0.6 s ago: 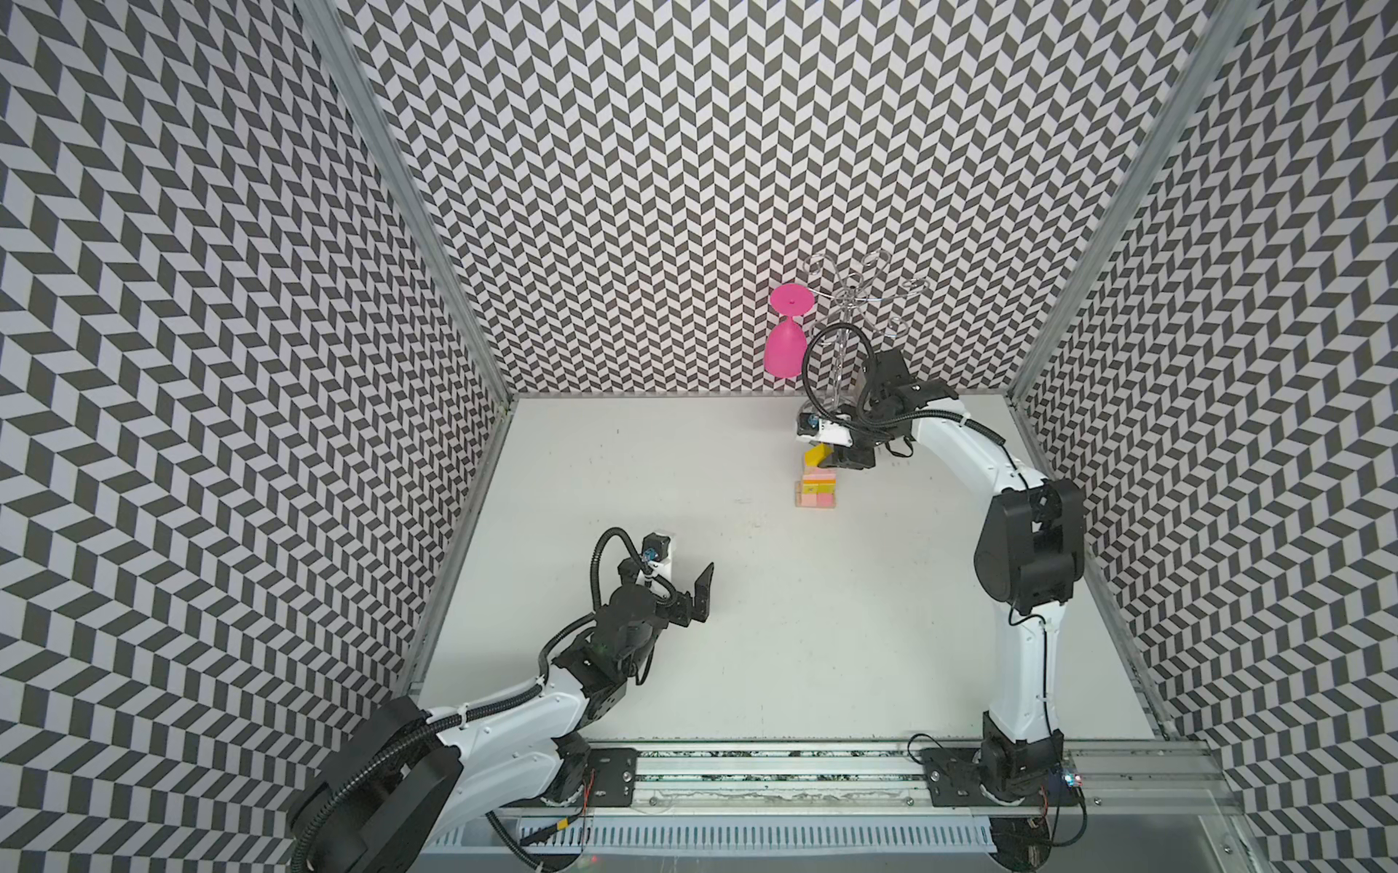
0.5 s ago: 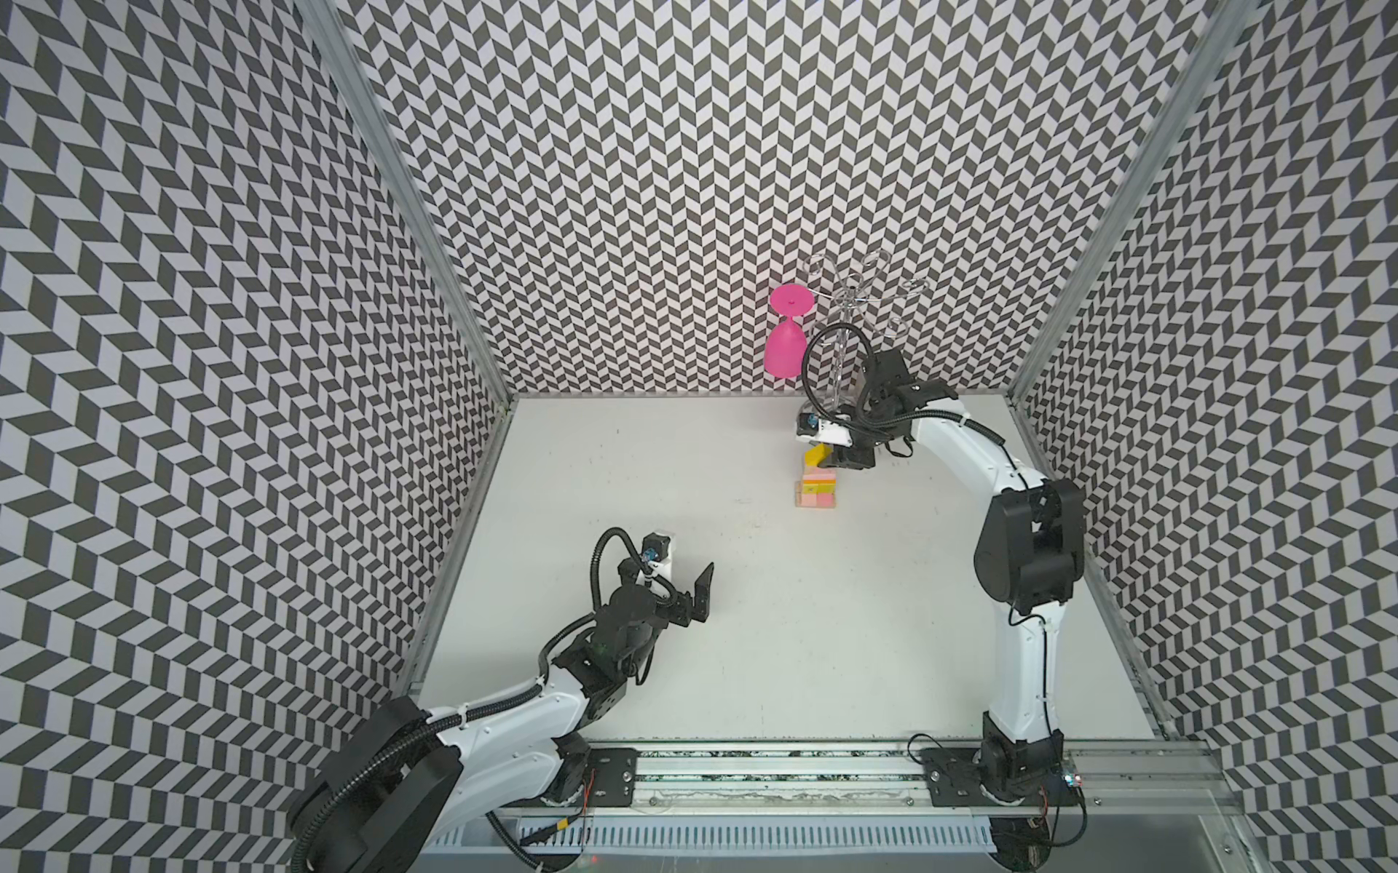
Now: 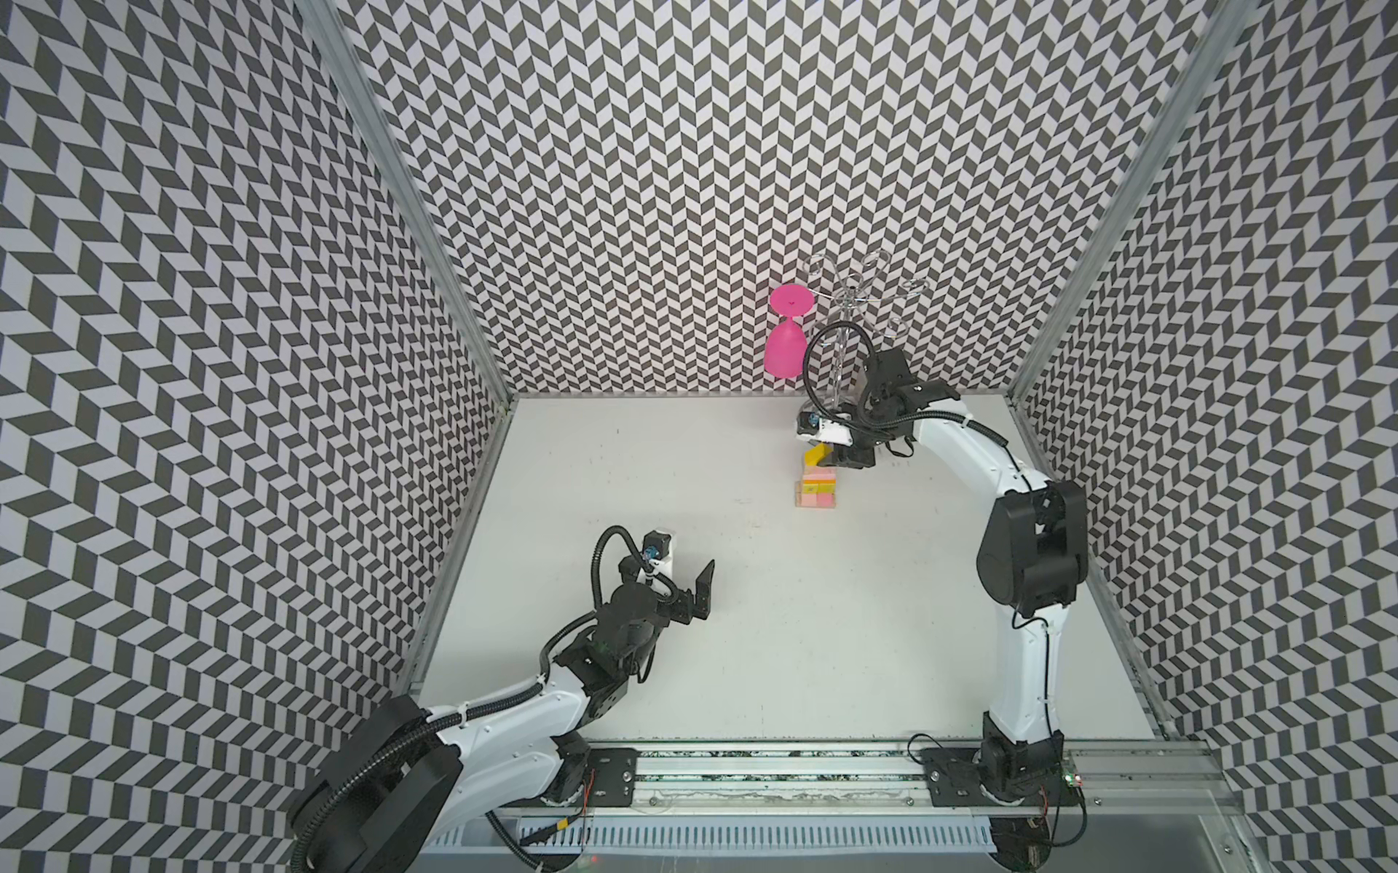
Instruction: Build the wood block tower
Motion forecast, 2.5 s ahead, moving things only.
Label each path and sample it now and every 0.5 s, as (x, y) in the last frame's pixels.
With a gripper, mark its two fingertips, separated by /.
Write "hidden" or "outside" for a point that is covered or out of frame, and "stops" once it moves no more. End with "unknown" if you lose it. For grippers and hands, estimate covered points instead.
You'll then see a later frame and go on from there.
left gripper: (660, 546)/(714, 559) (649, 543)/(706, 552) (576, 546)/(635, 532) (512, 540)/(573, 514) (538, 510)/(597, 502) (550, 499)/(610, 496)
right gripper: (817, 465)/(826, 443) (841, 474)/(852, 439) (912, 491)/(950, 487) (960, 507)/(1019, 525) (929, 495)/(988, 502) (920, 495)/(977, 495)

